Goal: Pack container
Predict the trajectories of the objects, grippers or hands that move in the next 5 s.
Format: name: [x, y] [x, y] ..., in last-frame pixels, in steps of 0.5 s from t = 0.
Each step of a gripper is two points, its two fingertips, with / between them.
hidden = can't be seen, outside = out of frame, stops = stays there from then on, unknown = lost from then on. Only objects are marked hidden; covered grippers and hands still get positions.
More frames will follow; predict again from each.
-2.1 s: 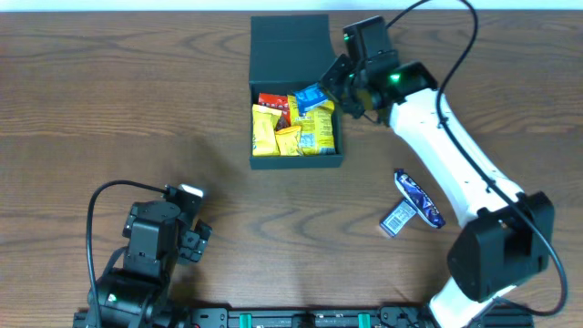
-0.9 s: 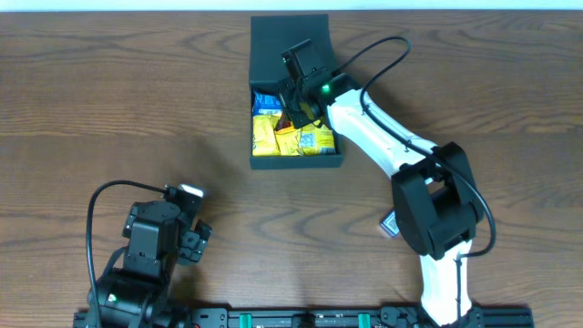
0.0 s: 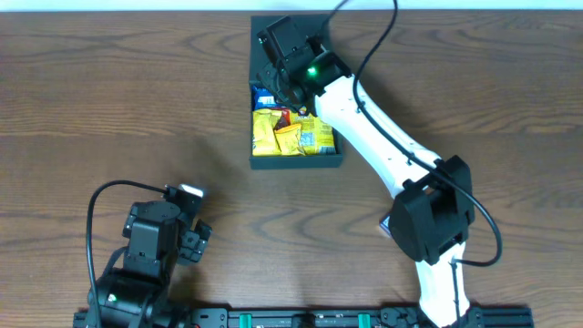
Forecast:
robot's right gripper: [276, 85]/[276, 85] [310, 97]/[310, 97] [330, 150]/[330, 150] [412, 190]/[412, 190] [462, 240]/[467, 241] [432, 239]/[462, 246] [403, 199]/[440, 230] [381, 198]/[407, 225] [393, 205]/[415, 232] [387, 206]/[407, 227] [387, 214]/[401, 228]

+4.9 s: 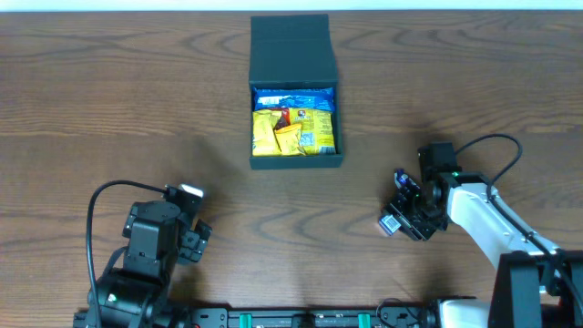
small blue pack with barcode: [397, 218] [394, 219] [382, 220] [374, 197] [364, 173] [345, 143] [328, 138] [327, 139] [331, 139] stops
robot's right gripper: [387, 214]/[401, 228] [387, 216]/[398, 227] [373, 217]/[386, 226] [365, 197]/[379, 203] [360, 174]/[377, 177] [338, 148]/[354, 148] [318, 142]/[334, 140] [317, 142]/[333, 140] [319, 143]/[341, 141] [324, 137]/[325, 137] [346, 124]/[350, 124]

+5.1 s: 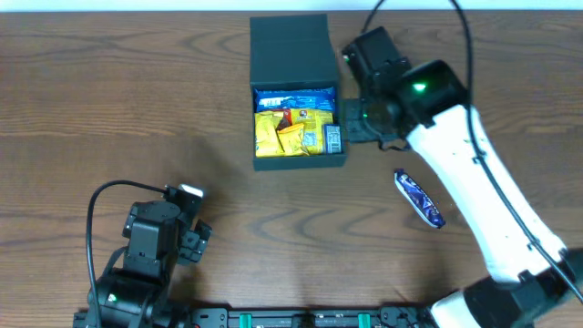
dark blue chocolate bar: [419, 198] [419, 198] [419, 198] [419, 198] [419, 198] [419, 198] [421, 197] [423, 195] [419, 194] [406, 193] [389, 168]
robot's right gripper: [357, 128]/[365, 128] [386, 181]/[439, 172] [399, 198]/[442, 165] [395, 198]/[431, 171] [405, 197]/[438, 174] [412, 204]/[442, 183] [412, 199]/[435, 184] [414, 195]/[430, 186] [410, 191]/[419, 186] [400, 189]/[405, 187] [386, 162]/[390, 160]

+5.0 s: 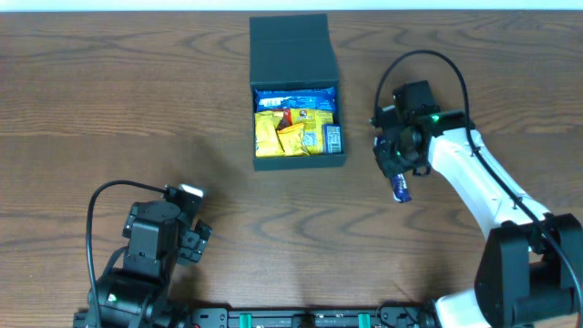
dark blue chocolate bar: [392, 169] [348, 143] [336, 124] [327, 97] [316, 103] [309, 112] [307, 115] [306, 115] [306, 112] stops
robot's right gripper: [387, 164]/[391, 162] [342, 137]/[347, 135] [333, 127]/[336, 123] [326, 95]/[327, 91] [310, 101]/[311, 98] [306, 115]/[307, 112] [300, 120]/[301, 107] [313, 89]/[313, 89] [303, 107]/[303, 107] [298, 119]/[298, 119] [281, 96]/[281, 96]

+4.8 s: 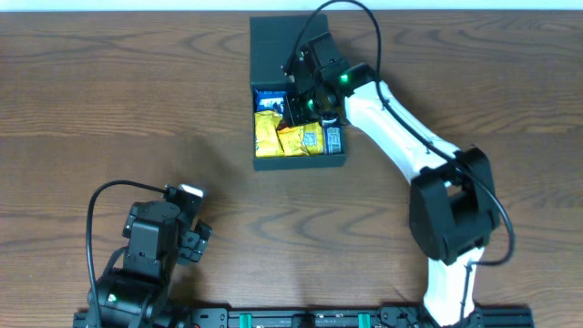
robot's right gripper: [285, 116]/[285, 116] [313, 70]/[313, 70] [380, 67]/[380, 67] [345, 84]/[345, 84] [325, 72]/[325, 72] [365, 64]/[365, 64] [353, 92]/[353, 92] [334, 126]/[334, 126] [329, 154]/[329, 154] [352, 170]/[352, 170] [294, 147]/[294, 147]

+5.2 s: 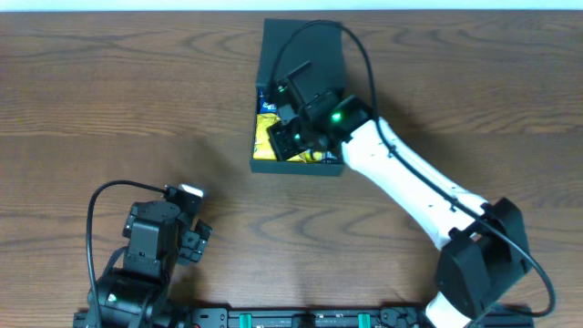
dark green box with hinged lid: [300, 97] [297, 100] [286, 112] [284, 126] stops
bright blue cookie packet: [299, 105] [297, 107] [289, 118] [286, 133] stops
small blue pack with barcode: [332, 148] hidden hidden hidden [336, 169] stops
robot's right gripper: [274, 143]/[274, 143] [270, 151]/[270, 151] [274, 181]/[274, 181] [280, 203]/[280, 203] [264, 161]/[264, 161] [335, 80]/[335, 80] [360, 54]/[360, 54] [348, 68]/[348, 68] [332, 81]/[332, 81] [327, 73]/[327, 73] [328, 86]/[328, 86]

